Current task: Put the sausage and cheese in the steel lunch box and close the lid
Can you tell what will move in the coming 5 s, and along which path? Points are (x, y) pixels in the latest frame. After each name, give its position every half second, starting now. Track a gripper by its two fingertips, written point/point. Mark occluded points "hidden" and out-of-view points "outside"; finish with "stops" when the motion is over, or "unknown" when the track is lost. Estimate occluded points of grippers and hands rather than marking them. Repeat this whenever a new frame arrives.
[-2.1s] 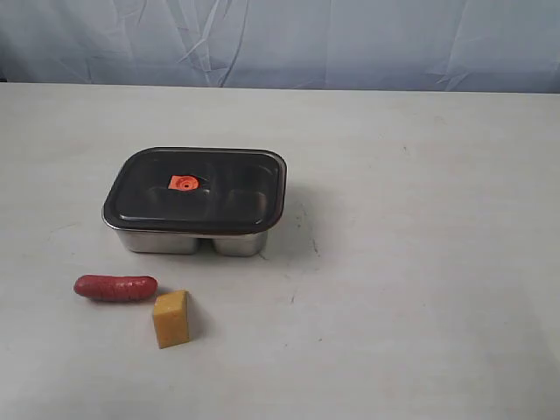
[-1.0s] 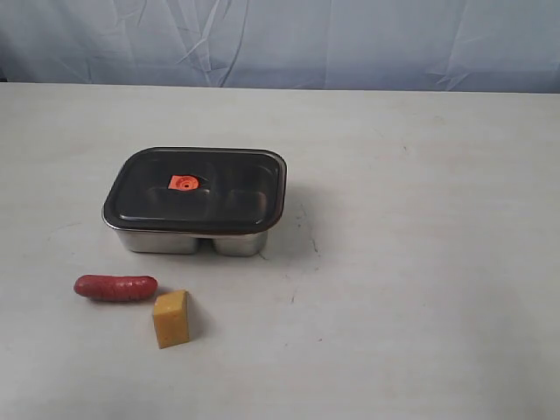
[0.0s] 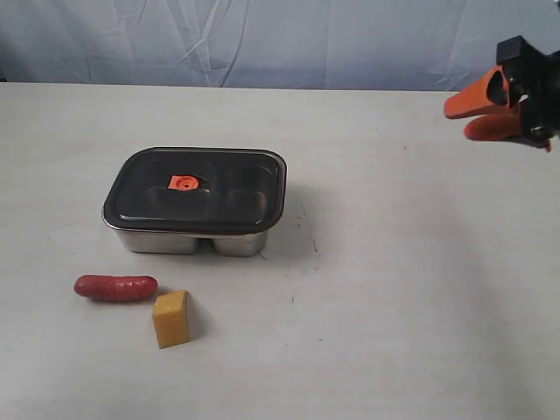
tinted lid with orange valve: (196, 190) (196, 190) (196, 190) (196, 190) (196, 190) (194, 190) (193, 183) (258, 102) (342, 74) (367, 99) (358, 131)
robot's right gripper: (443, 106)/(469, 128) (376, 143)/(389, 171) (314, 153)/(330, 177) (295, 167)/(310, 190) (266, 181)/(281, 206) (273, 190)/(276, 195) (270, 176)/(272, 181) (322, 110)/(324, 114) (409, 43)/(413, 42) (402, 91)/(404, 85) (390, 116)/(393, 110)

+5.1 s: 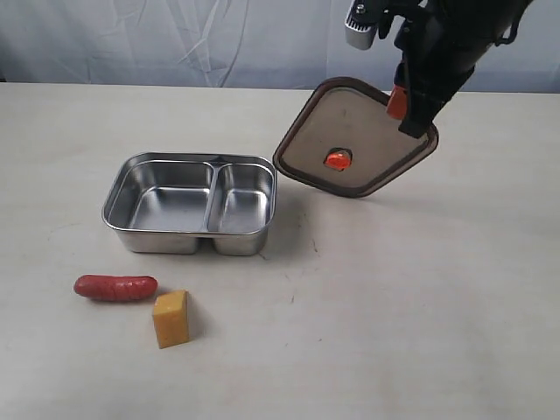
tinted lid with orange valve: (356, 137) (357, 155) (357, 177) (369, 173) (384, 201) (380, 228) (354, 241) (355, 243) stops
robot's right gripper: (395, 120)/(397, 114) (403, 182)/(403, 178) (407, 232)/(408, 228) (422, 223)/(423, 220) (409, 279)/(409, 278) (392, 287)/(393, 286) (353, 314)/(353, 313) (341, 344)/(349, 309) (354, 359)/(366, 294) (336, 353)/(352, 289) (308, 254)/(309, 252)

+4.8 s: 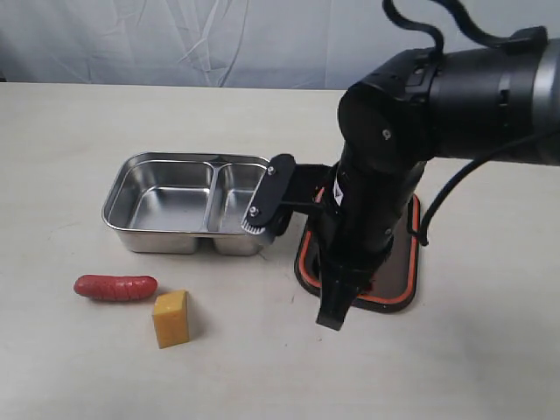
red sausage: (115, 288) (115, 288) (115, 288) (115, 288) (115, 288) (115, 288) (129, 282) (139, 286) (136, 297) (133, 254) (149, 195)
robot's left gripper: outside outside outside outside (38, 241)/(40, 244) (99, 272)/(102, 313) (111, 285)/(116, 322) (122, 294)/(126, 315) (112, 311)/(117, 332) (107, 277)/(113, 300) (124, 184)/(134, 206)
robot's right gripper: (329, 308)/(341, 268) (285, 191)/(286, 190) (295, 169)/(296, 168) (345, 148)/(346, 147) (371, 136)/(372, 135) stops

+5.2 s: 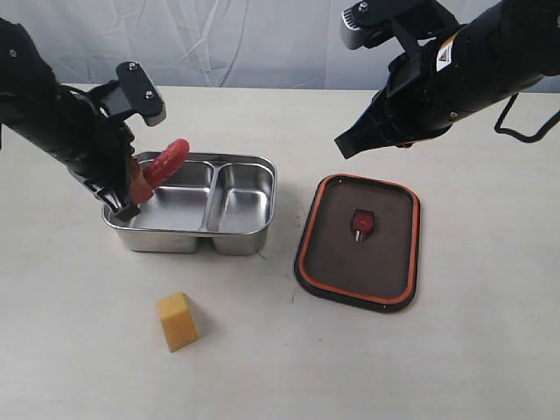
red sausage: (161, 168) (172, 160) (189, 207) (194, 210) stops
robot's left gripper: (138, 179)/(149, 199) (150, 171)/(163, 188) (136, 191)/(159, 213) (150, 245)/(179, 253) (131, 313)/(174, 310) (156, 315)/(202, 305) (148, 307)/(192, 295) (156, 314)/(200, 298) (137, 318)/(183, 303) (154, 316)/(199, 300) (152, 332)/(196, 318)
robot's right gripper: (369, 135)/(371, 134) (372, 144)/(373, 143) (372, 144)/(373, 143) (373, 146)/(374, 145) (374, 147)/(375, 147) (374, 149)/(375, 148) (375, 149)/(376, 149) (375, 150)/(376, 150) (375, 175)/(376, 174) stops

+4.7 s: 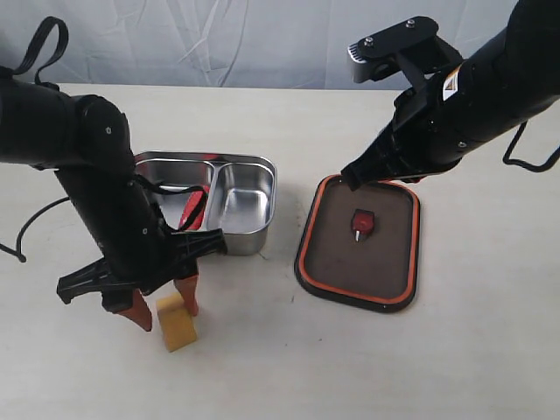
yellow cheese wedge: (176, 322) (172, 324) (171, 322) (185, 255) (212, 183) (229, 188) (243, 205) (248, 211) stops
robot's left gripper: (153, 328)/(197, 313) (153, 334)/(192, 322) (151, 336)/(188, 329) (163, 275)/(199, 270) (194, 188)/(225, 188) (214, 181)/(242, 183) (214, 185)/(238, 188) (197, 137)/(197, 138) (155, 184)/(155, 184) (146, 212)/(146, 212) (147, 209)/(147, 209)
robot's right gripper: (374, 175)/(375, 174) (374, 175)/(376, 175) (374, 175)/(376, 175) (379, 185)/(380, 184) (386, 163)/(388, 163) (392, 168)/(394, 167) (393, 149)/(394, 148) (404, 101)/(405, 100) (449, 145)/(481, 142) (403, 172)/(432, 169) (396, 199)/(423, 195)

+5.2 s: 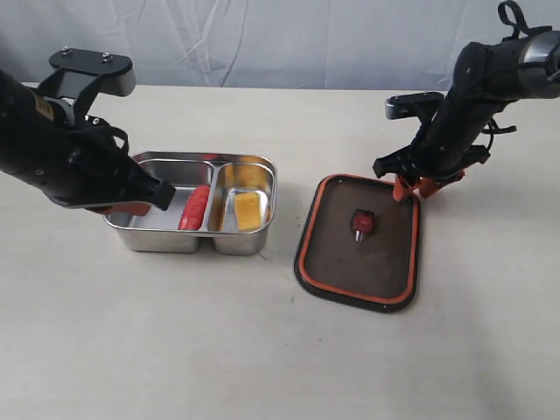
tinted lid with orange valve: (359, 241) (365, 233) (374, 216) (381, 158) (332, 130) (299, 139) (294, 136) (281, 143) (275, 150) (261, 144) (219, 115)
robot's left gripper: (147, 209)/(147, 209) (147, 209)/(147, 209) (133, 202)/(161, 209) (156, 144)/(187, 131) (177, 125)/(189, 97) (188, 135)/(198, 107) (210, 139)/(221, 112) (246, 157)/(259, 135) (233, 178)/(239, 172) (229, 172)/(236, 168) (166, 132)/(173, 134)
robot's right gripper: (395, 199)/(421, 195) (405, 200)/(415, 199) (429, 177)/(440, 175) (444, 124)/(455, 122) (394, 105)/(404, 106) (362, 112)/(372, 113) (357, 108)/(367, 108) (342, 112)/(352, 112) (342, 112)/(352, 112) (331, 106)/(361, 107) (373, 73)/(408, 70)

